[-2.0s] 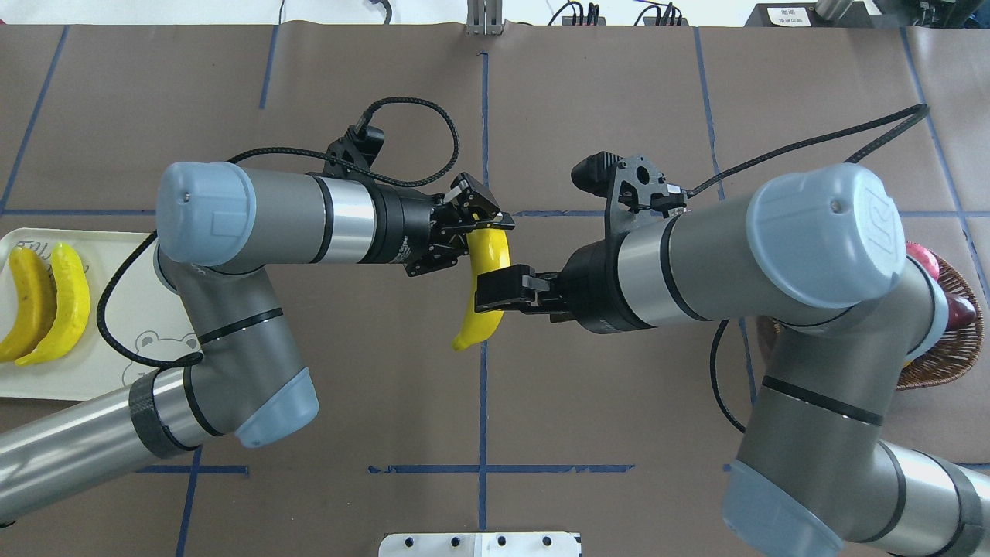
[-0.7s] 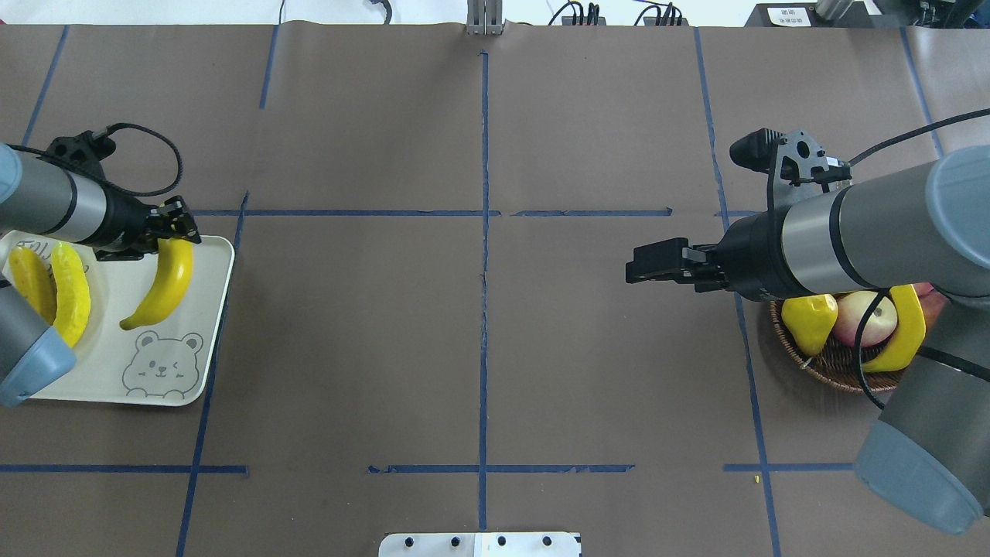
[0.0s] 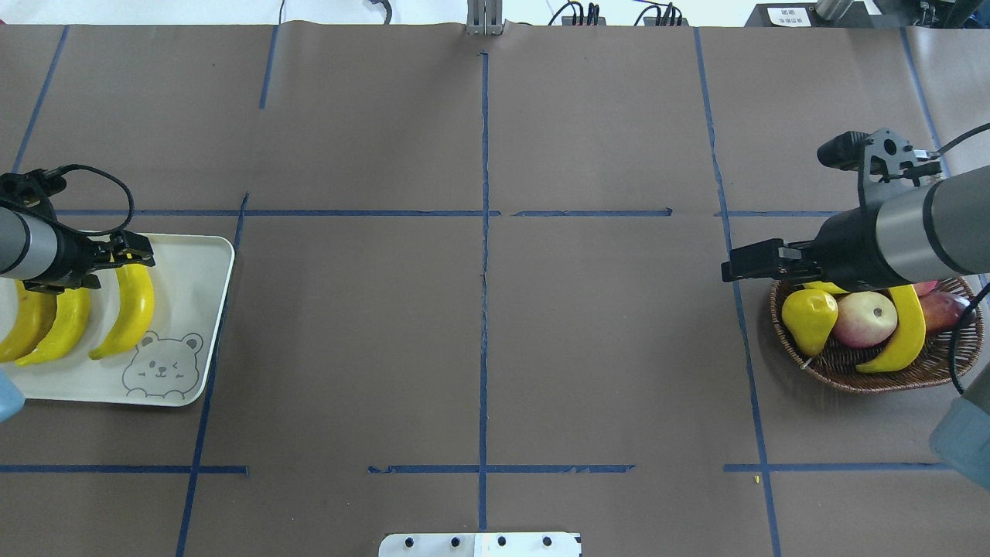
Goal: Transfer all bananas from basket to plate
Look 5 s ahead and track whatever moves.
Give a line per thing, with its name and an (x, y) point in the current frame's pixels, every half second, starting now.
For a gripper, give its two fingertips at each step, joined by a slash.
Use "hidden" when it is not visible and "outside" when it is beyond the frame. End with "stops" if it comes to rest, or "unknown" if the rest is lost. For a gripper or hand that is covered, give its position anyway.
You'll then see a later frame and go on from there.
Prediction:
robot's left gripper: (104, 281)/(152, 262) (134, 280)/(187, 257) (177, 271)/(228, 244) (187, 270)/(237, 242) stops
robot's right gripper: (737, 273)/(798, 275) (854, 280)/(916, 272) (902, 294)/(959, 280) (903, 305)/(949, 295) (900, 311)/(944, 305) (895, 311)/(938, 306) (894, 313)/(931, 309) (891, 315)/(927, 310) (887, 319)/(920, 314) (882, 318)/(902, 315) (887, 307)/(904, 304)

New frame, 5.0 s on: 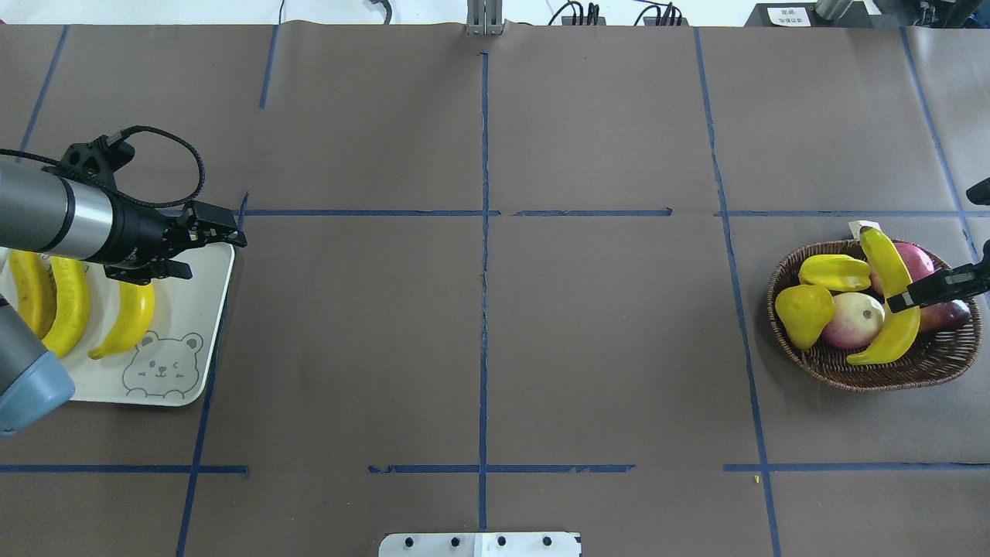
yellow banana: (893, 300) (916, 271) (853, 224) (727, 212) (560, 265) (488, 308) (478, 320) (476, 328) (479, 332) (455, 318) (379, 304)
robot's left gripper: (193, 271)/(243, 242) (196, 271)/(246, 242) (259, 260)/(307, 229) (337, 248)/(377, 210) (390, 243)/(423, 201) (423, 252)/(458, 208) (458, 272)/(495, 230) (470, 284)/(504, 248) (479, 280)/(498, 260) (472, 274)/(490, 254) (365, 260)/(383, 244)
robot's right gripper: (889, 305)/(906, 303) (921, 269)/(936, 269) (816, 216)/(832, 220) (644, 228)/(665, 232) (528, 290)/(552, 292) (484, 315)/(510, 316) (470, 319)/(496, 320) (469, 321)/(495, 322) (472, 321)/(499, 322) (474, 318)/(530, 321) (538, 281)/(591, 289)

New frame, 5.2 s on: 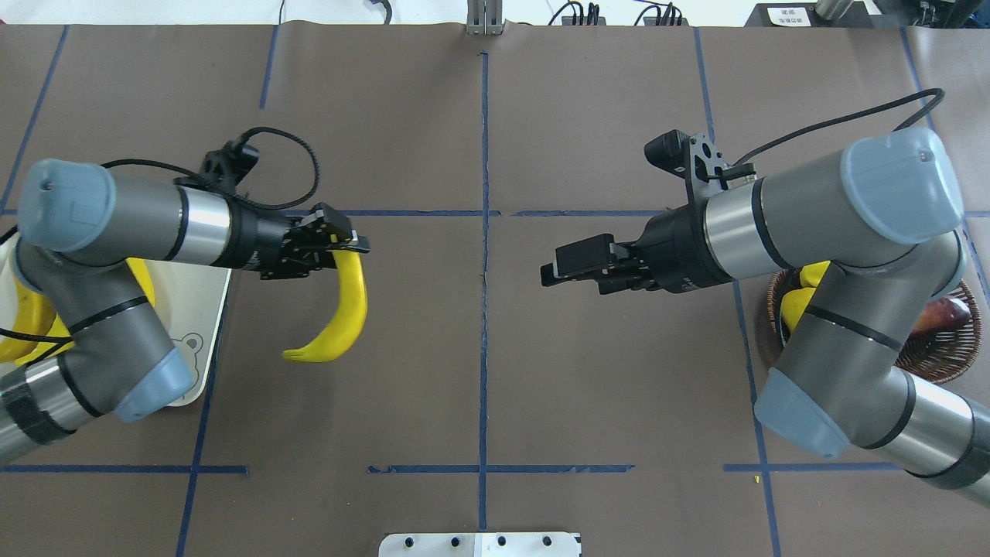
yellow banana: (342, 302) (223, 325) (194, 326) (170, 322) (179, 320) stops
robot's left gripper: (313, 270)/(332, 257) (227, 292)/(246, 280) (183, 284)/(202, 272) (173, 286)/(193, 274) (138, 282)/(179, 256) (36, 225)/(78, 206) outside outside outside outside outside
robot's right gripper: (559, 263)/(611, 273) (585, 245)/(636, 257) (589, 241)/(639, 254) (590, 239)/(641, 252) (602, 229)/(653, 244) (692, 190)/(744, 201) (835, 175)/(894, 163) outside outside outside outside

